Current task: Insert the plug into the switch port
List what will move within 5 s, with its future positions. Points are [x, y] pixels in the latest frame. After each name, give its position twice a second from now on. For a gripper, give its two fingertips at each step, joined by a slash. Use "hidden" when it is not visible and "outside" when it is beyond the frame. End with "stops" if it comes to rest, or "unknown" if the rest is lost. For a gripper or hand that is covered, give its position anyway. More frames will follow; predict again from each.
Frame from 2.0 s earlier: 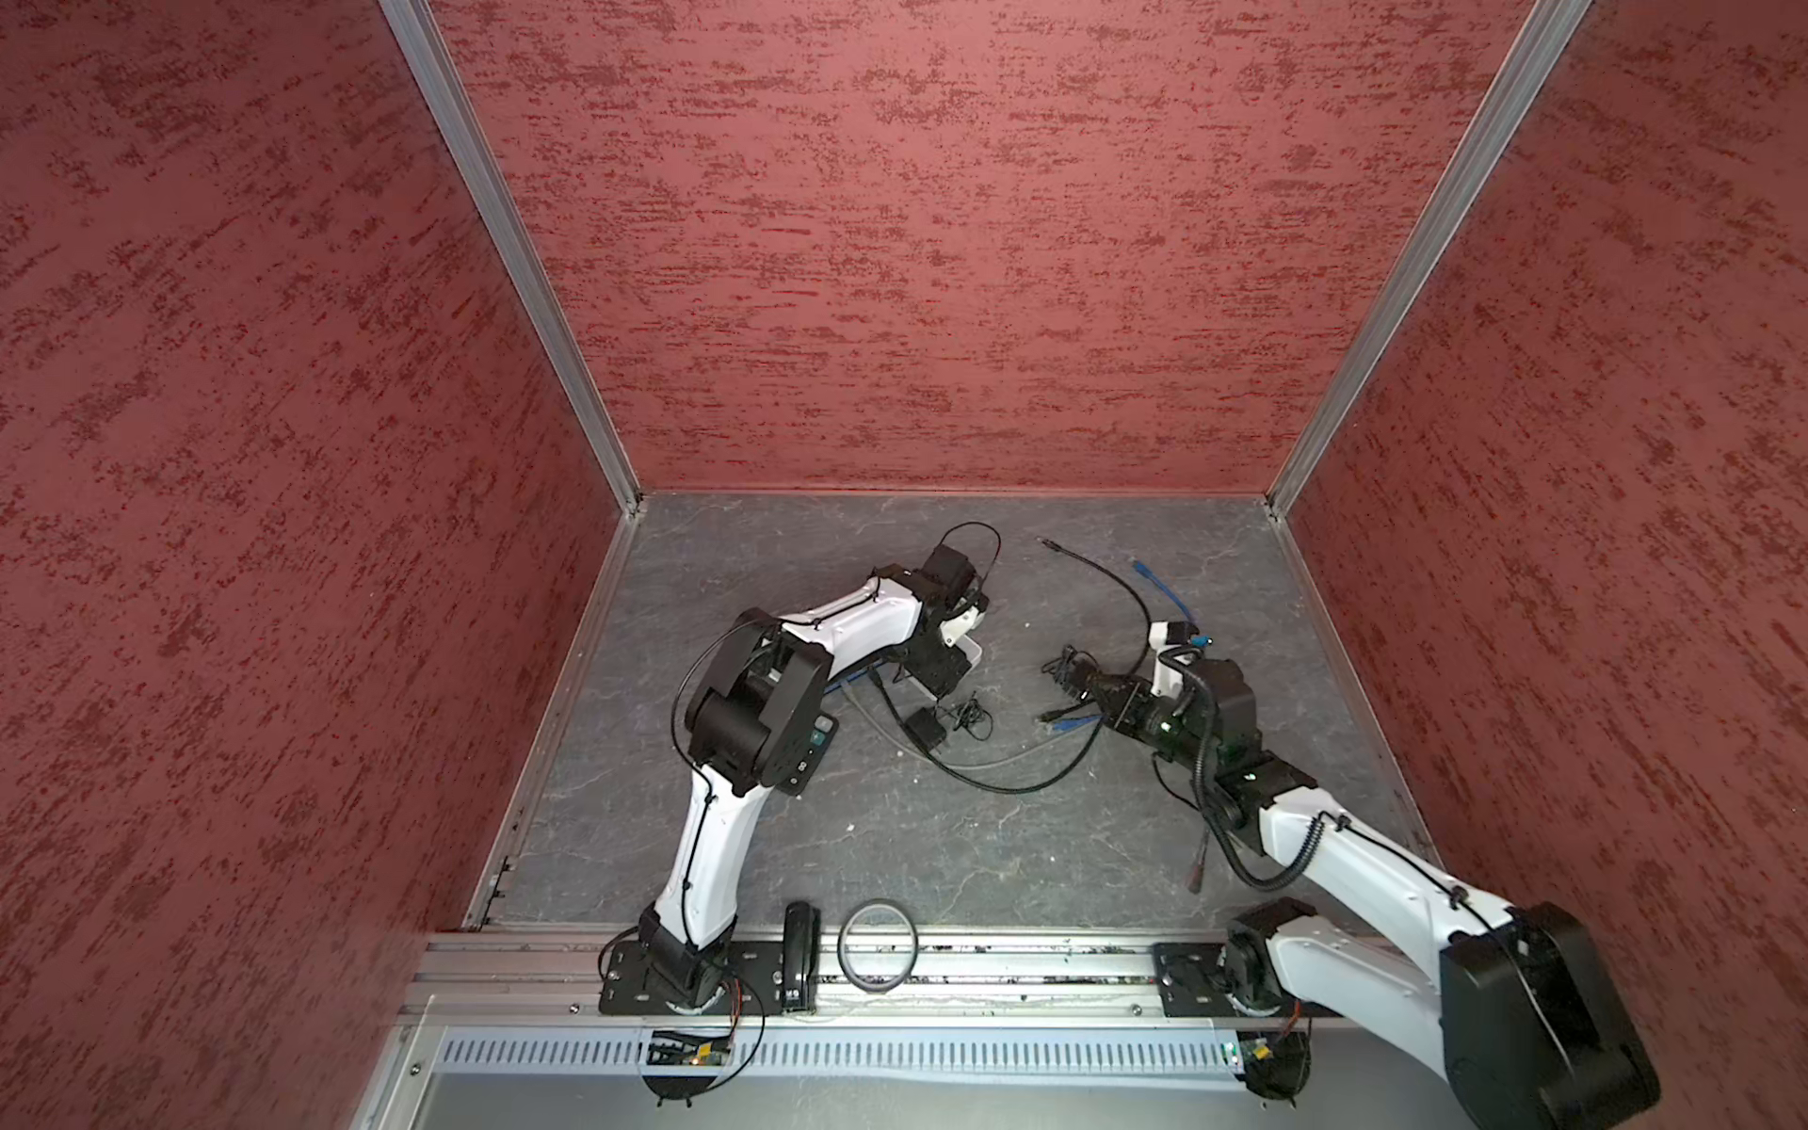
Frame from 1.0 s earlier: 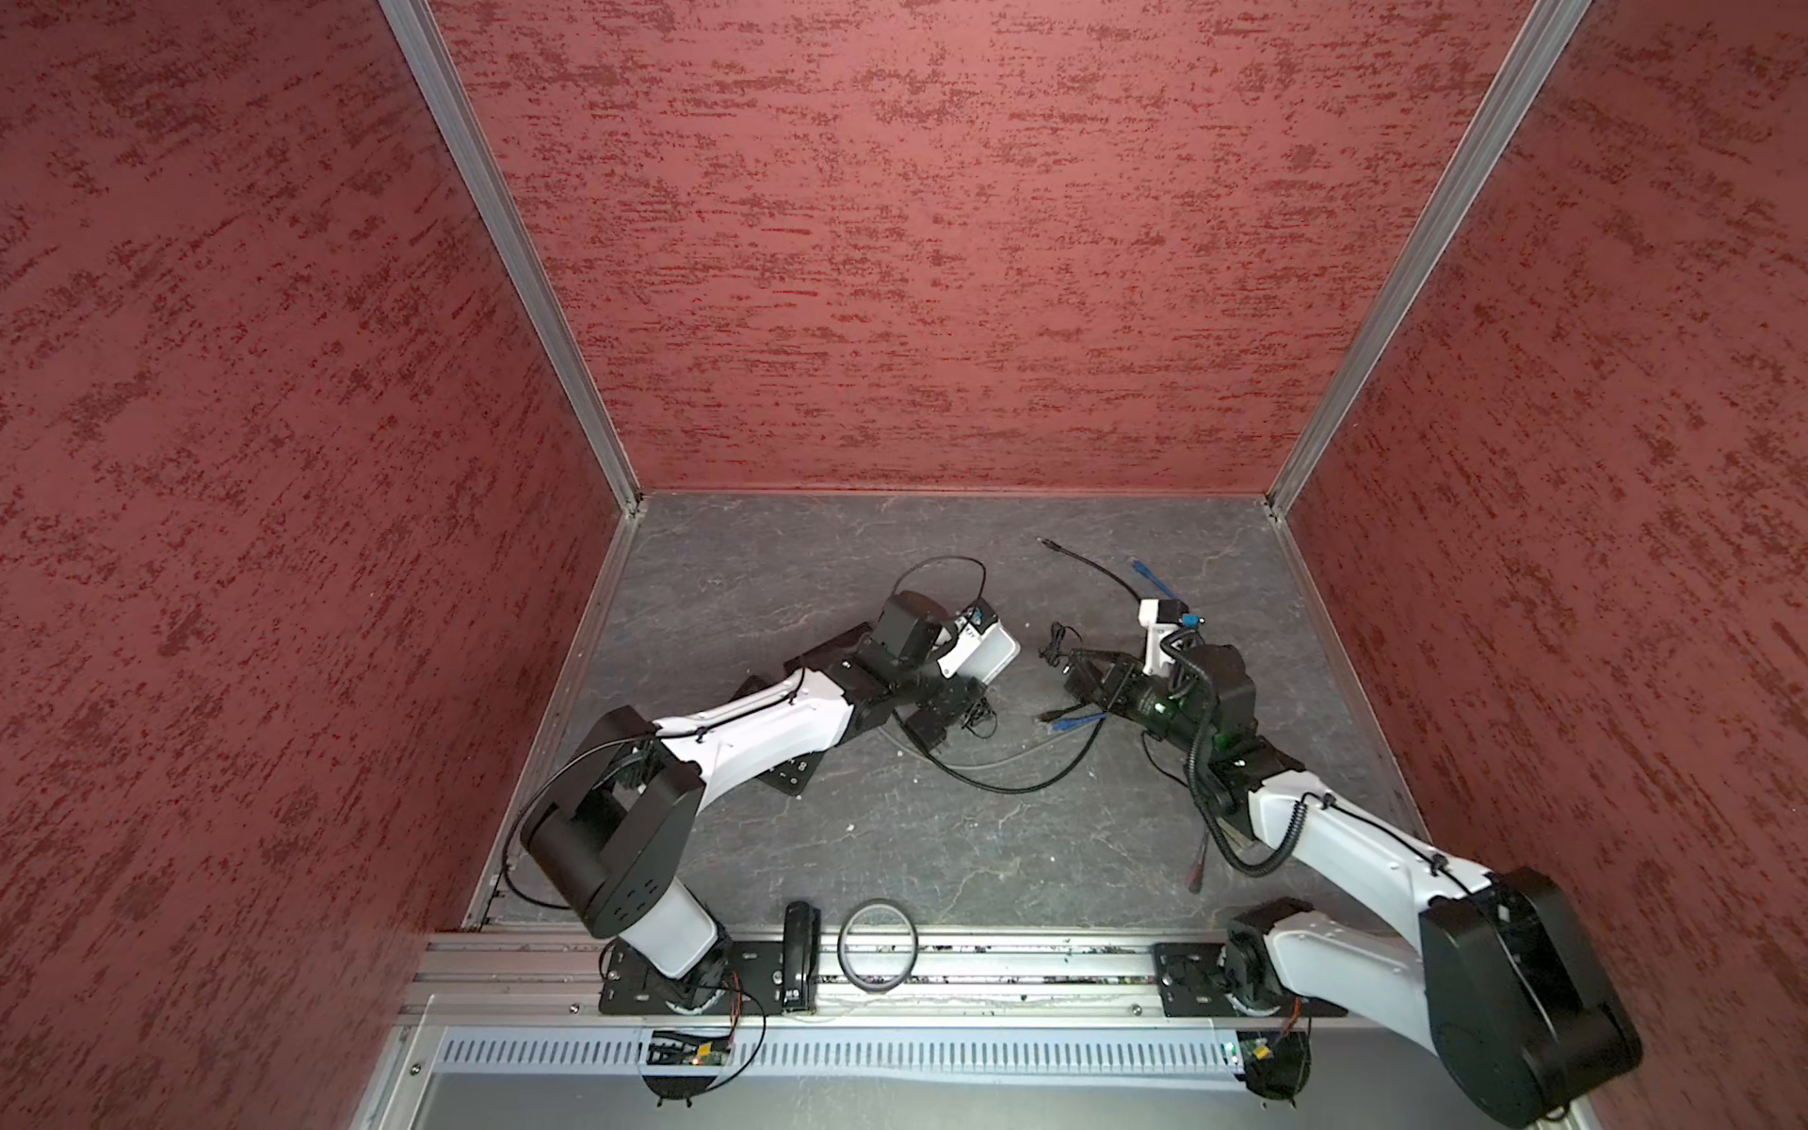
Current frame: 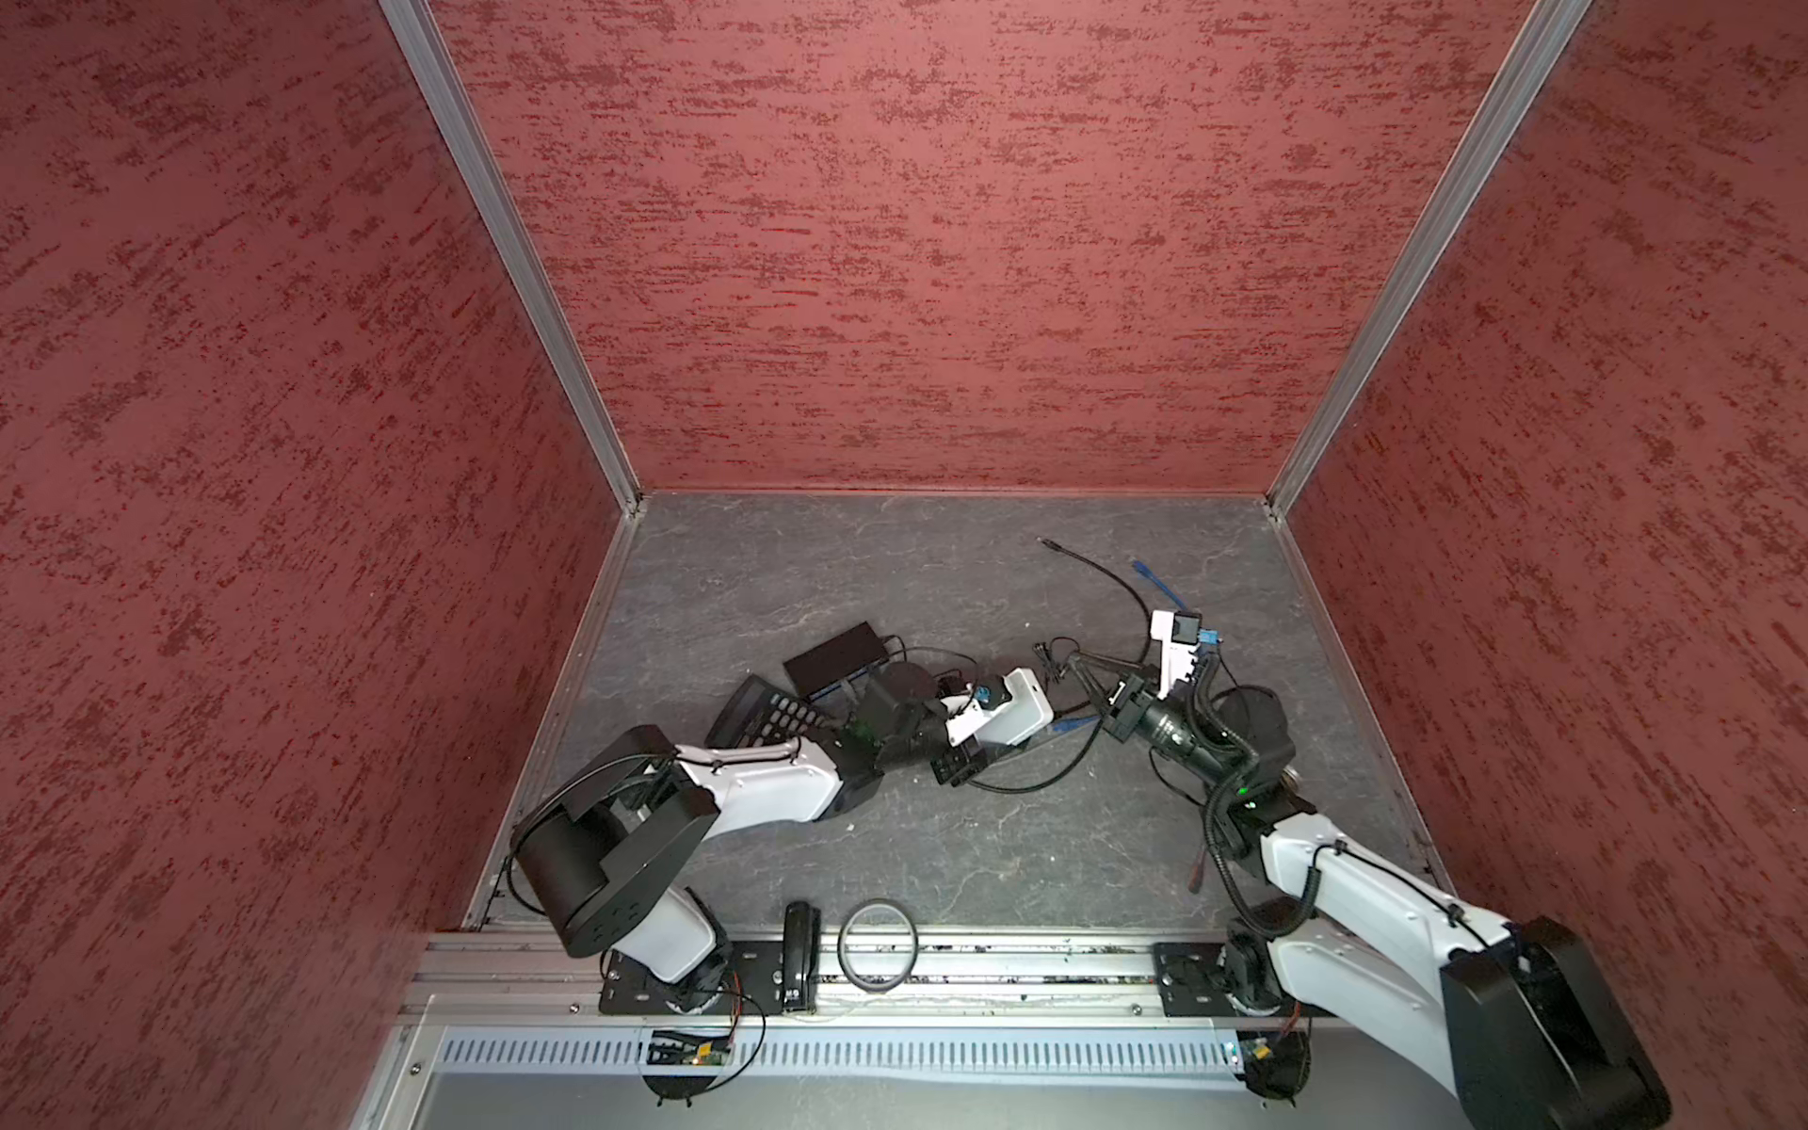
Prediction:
robot's left gripper: [988, 697]/[1010, 745] [1006, 702]/[1027, 752] [1006, 699]/[1028, 749] [1012, 694]/[1035, 743] [1014, 694]/[1038, 742] [1014, 696]/[1038, 744] [1014, 689]/[1039, 736] [1013, 687]/[1037, 736] [1010, 680]/[1035, 729] stops

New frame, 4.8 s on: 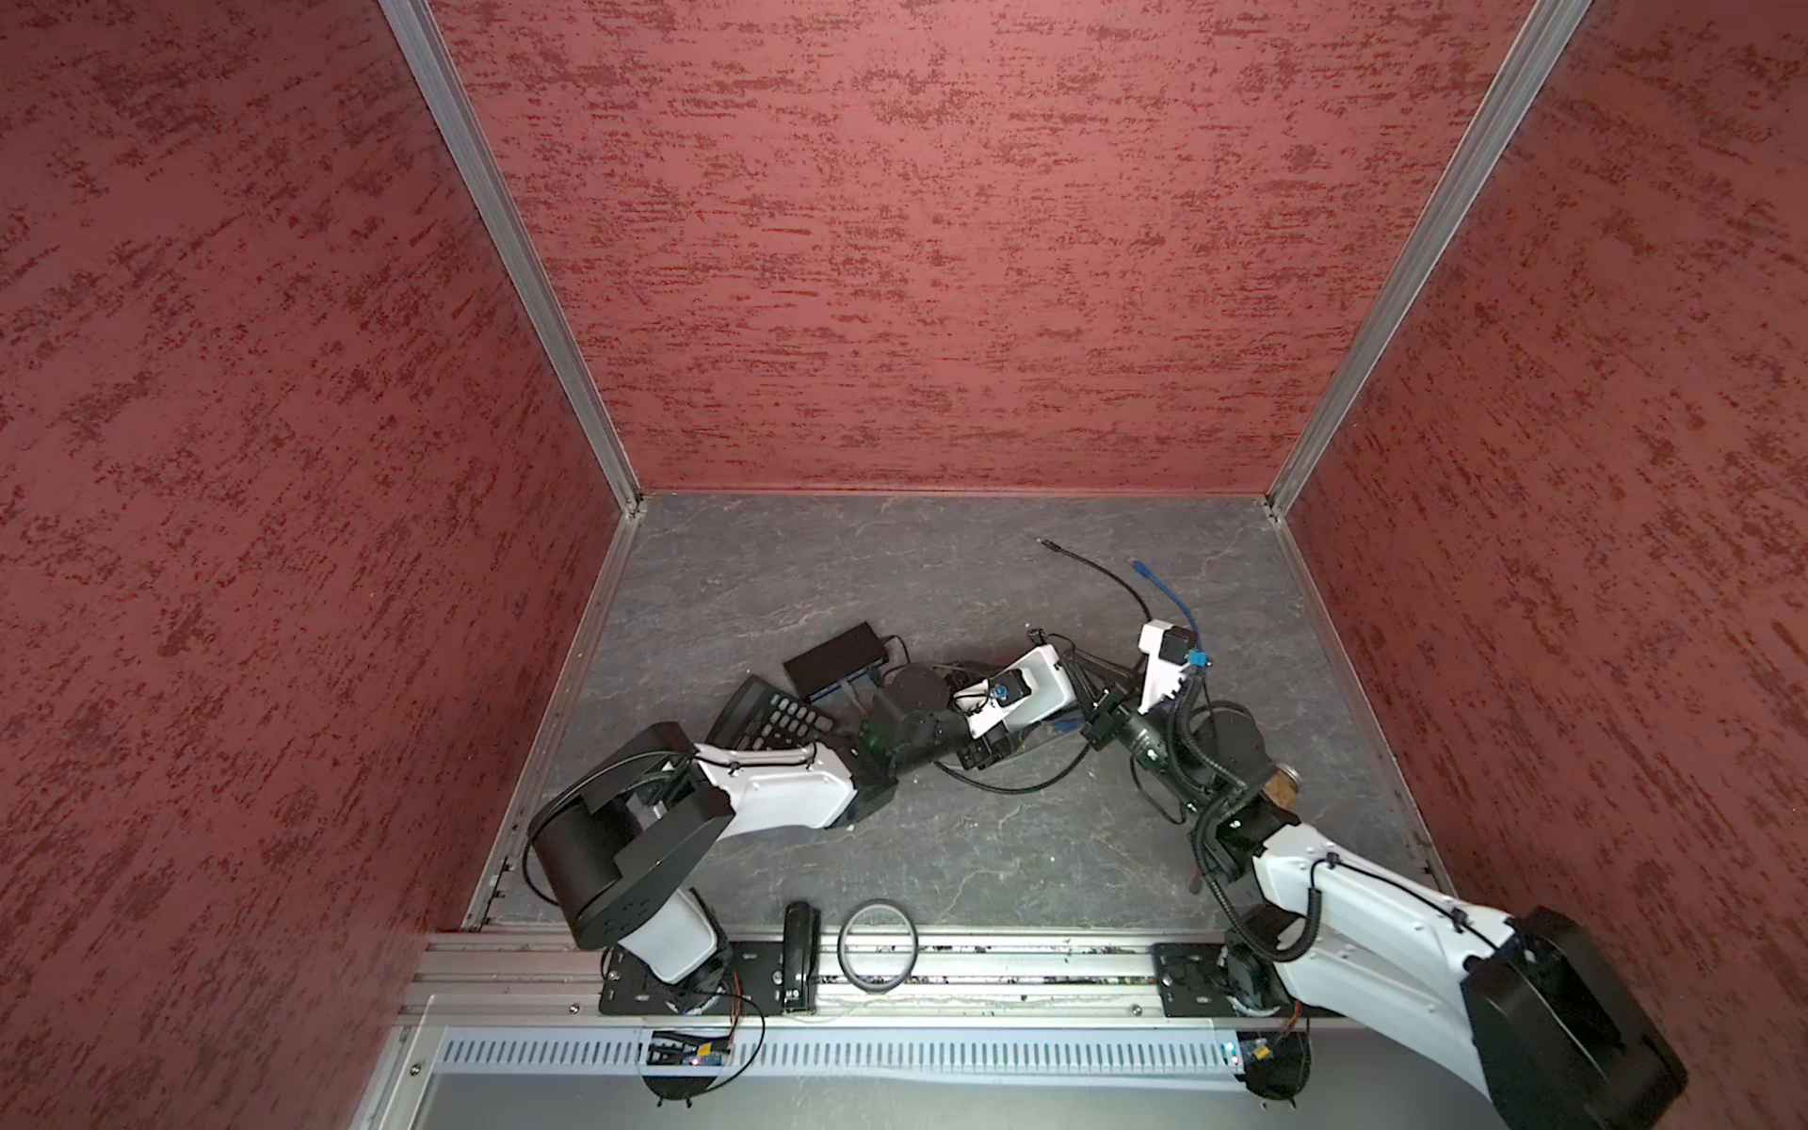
white network switch: [1037, 686] [1031, 684] [1023, 675] [1017, 684] [1003, 690] [989, 700] [975, 684] [971, 677] [974, 675] [980, 678] [997, 692]
black power adapter with thin cord: [1057, 675] [1051, 675] [1045, 670] [1037, 670] [1009, 666] [1012, 731] [1016, 727] [1012, 725] [1004, 724] [1011, 650] [1034, 633]
robot's left gripper: [1010, 668]/[1036, 717] [1005, 668]/[1031, 716] [1001, 659]/[1028, 706] [988, 675]/[1017, 718] [958, 691]/[992, 726] [953, 710]/[988, 743] [935, 708]/[972, 737] [939, 695]/[977, 720] [941, 692]/[978, 716] [948, 693]/[984, 718] [962, 703]/[997, 730]
robot's right gripper: [1059, 661]/[1061, 660] [1051, 663]/[1053, 662] [1045, 654]/[1047, 653] [1043, 666]/[1053, 665] [1067, 673]/[1097, 671] [1062, 668]/[1093, 654] [1020, 711]/[1038, 697] [993, 754]/[1002, 747] [982, 747]/[992, 743] [986, 684]/[999, 682] [1027, 667]/[1042, 661]

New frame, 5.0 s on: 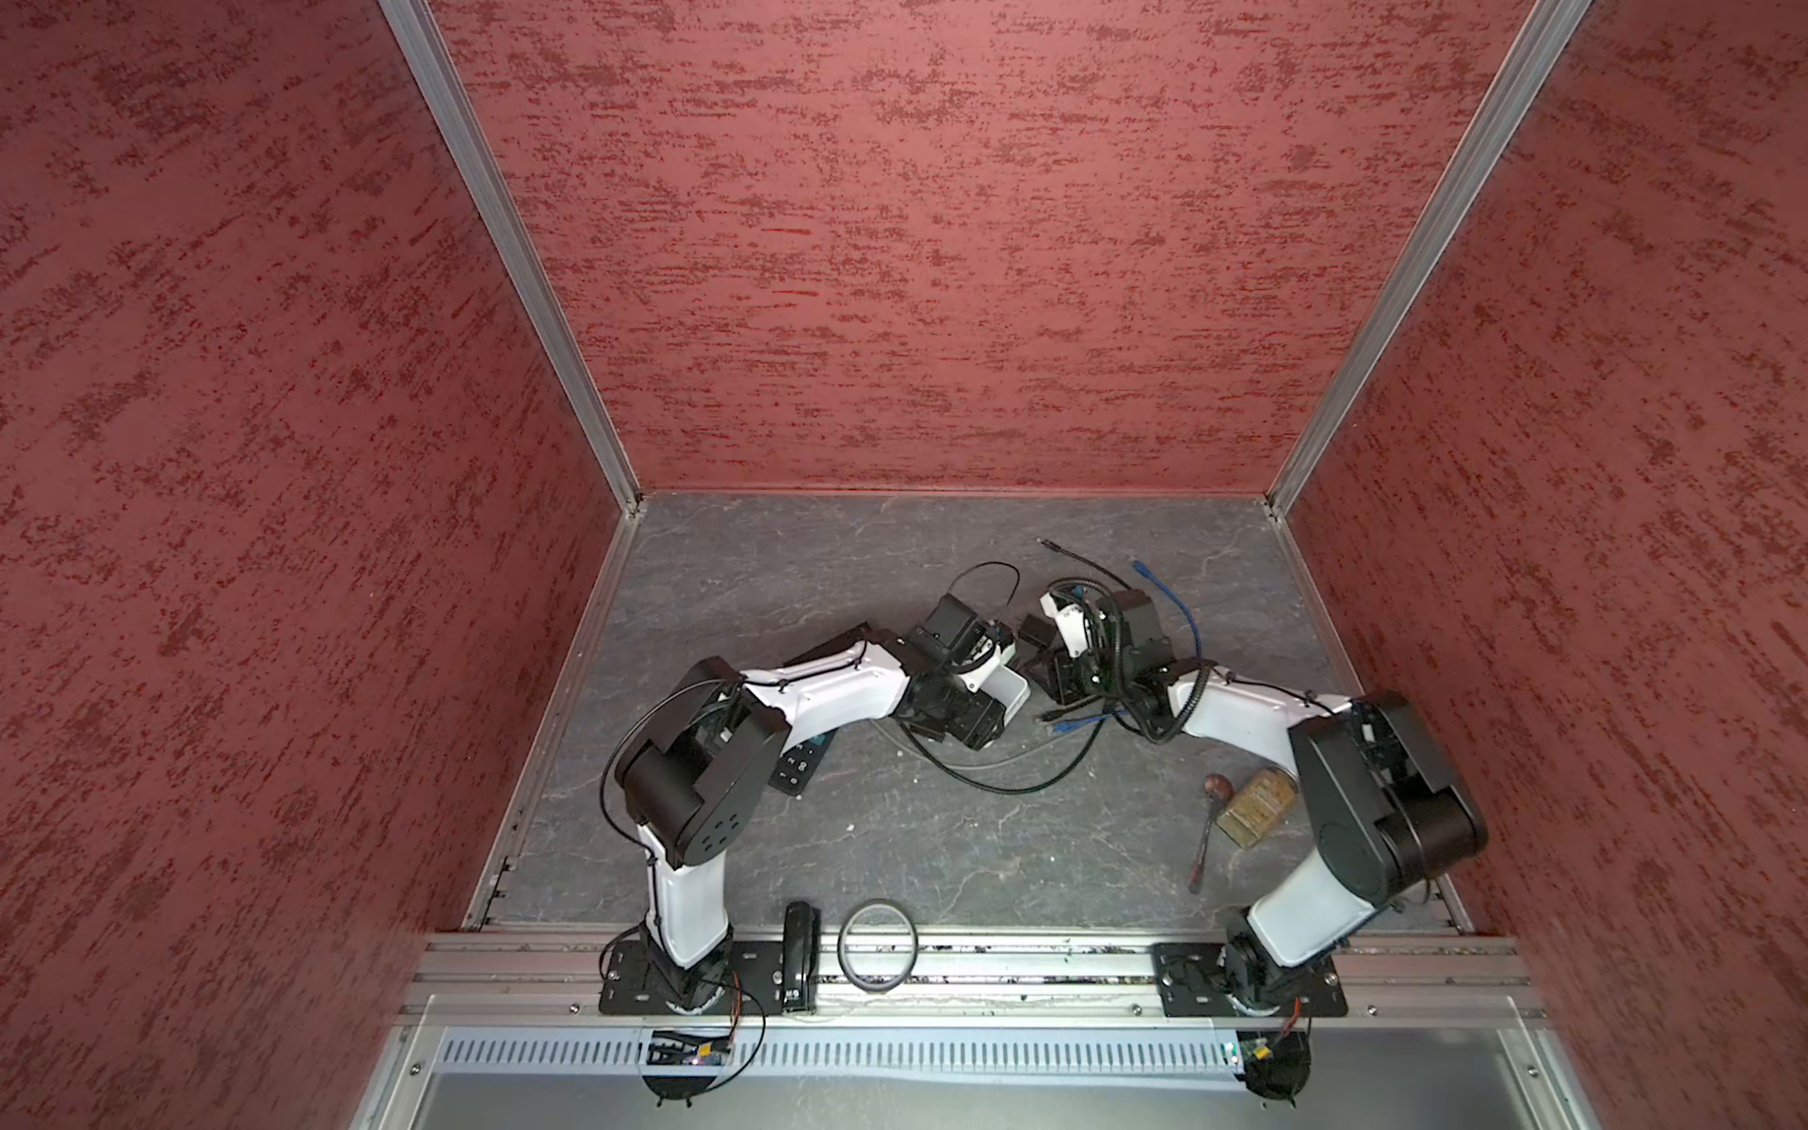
robot's left gripper: [962, 703]/[997, 730] [960, 700]/[995, 728] [960, 703]/[995, 733] [960, 697]/[1002, 730] [962, 696]/[1005, 728] [964, 695]/[1008, 726] [966, 668]/[1017, 707] [966, 659]/[1013, 707] [981, 640]/[1023, 699] [995, 638]/[1018, 701] [1018, 666]/[1021, 709]
robot's right gripper: [1027, 667]/[1042, 661] [1043, 624]/[1062, 610] [1061, 664]/[1077, 643] [1072, 717]/[1082, 693] [1072, 740]/[1080, 716] [1064, 718]/[1072, 693] [1064, 716]/[1071, 691] [1060, 709]/[1063, 696] [1064, 703]/[1064, 700] stops

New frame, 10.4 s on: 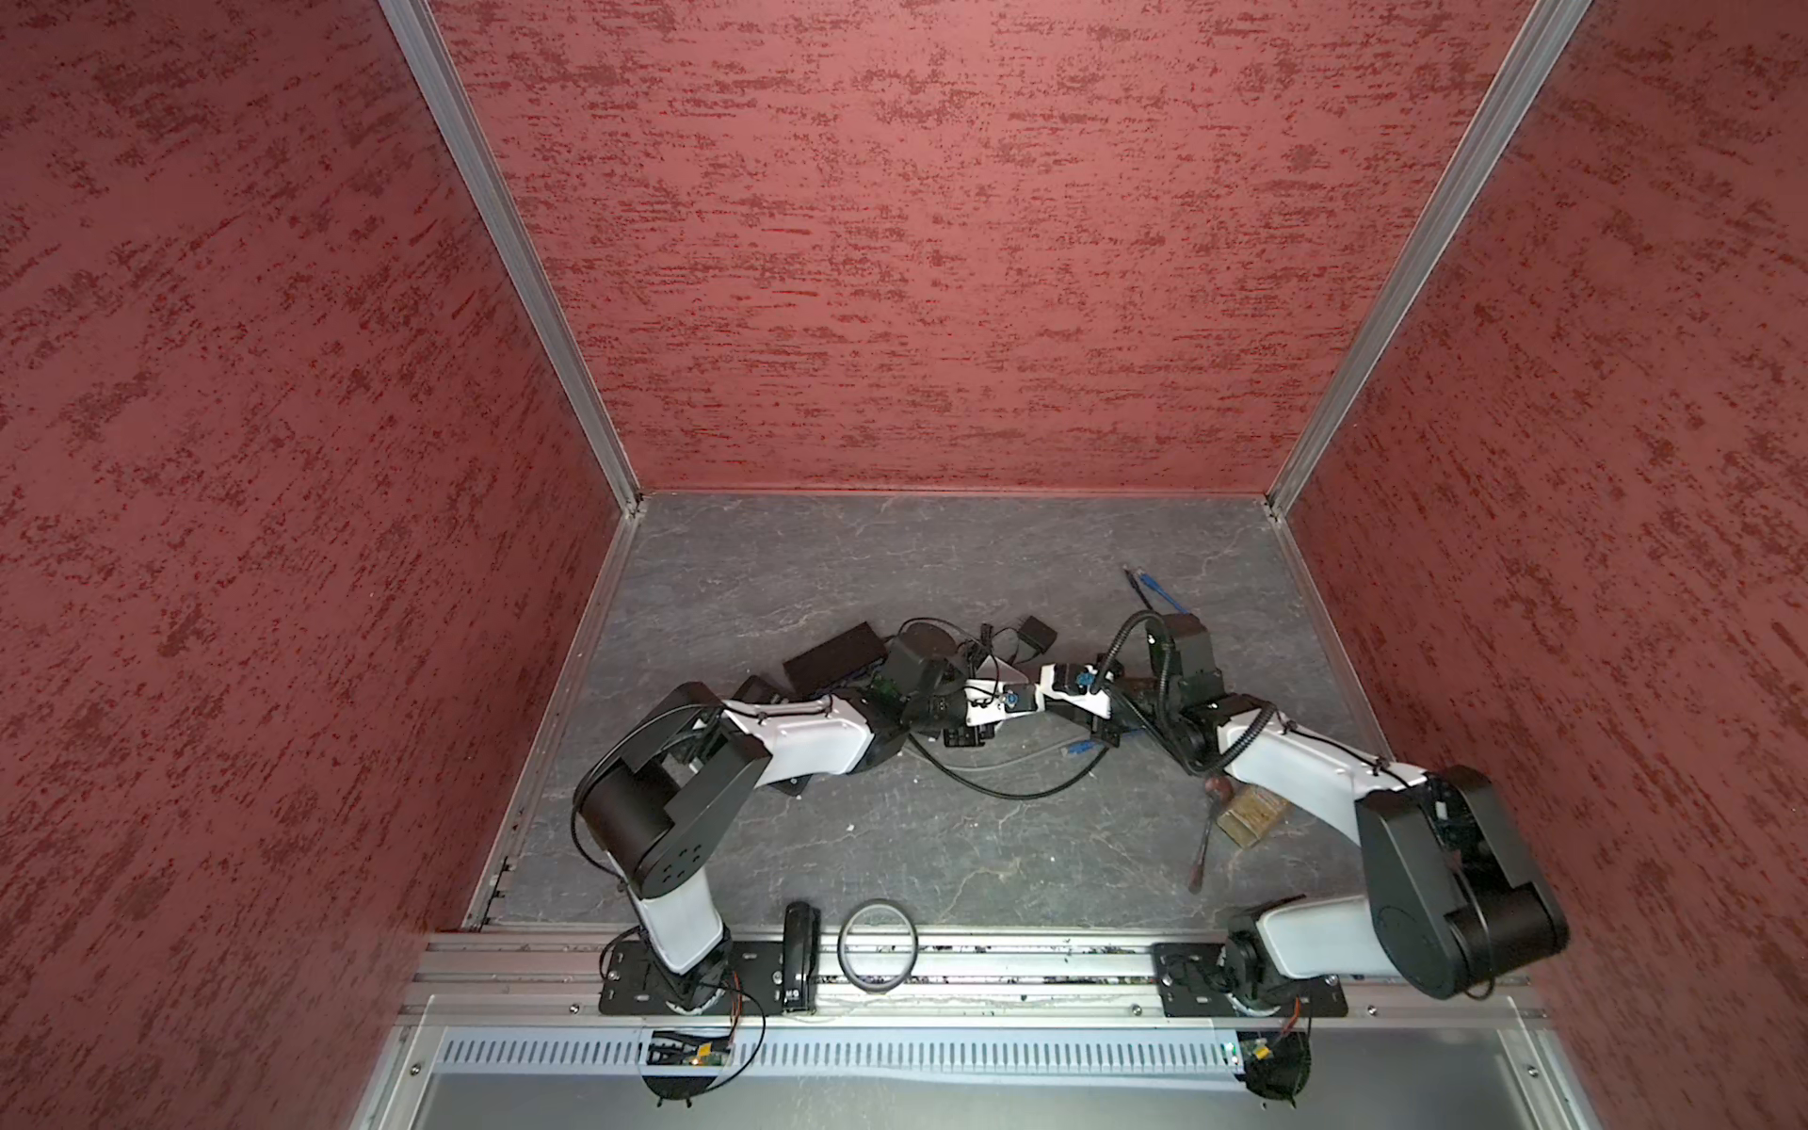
black ethernet cable: [1105, 749] [1105, 749] [1105, 749] [1102, 751] [1092, 763] [1081, 775] stops
robot's left gripper: [1019, 696]/[1020, 705] [1017, 698]/[1018, 706] [1018, 698]/[1018, 706] [1008, 661]/[1015, 697] [959, 626]/[976, 660] [944, 623]/[970, 653] [982, 648]/[1007, 671] [983, 668]/[1009, 689] stops
robot's right gripper: [1034, 706]/[1036, 688] [1035, 711]/[1036, 695] [1035, 707]/[1035, 699] [1031, 702]/[1032, 696] [1024, 689]/[1026, 683] [1004, 706]/[1008, 701] [1032, 716]/[1036, 713] stops

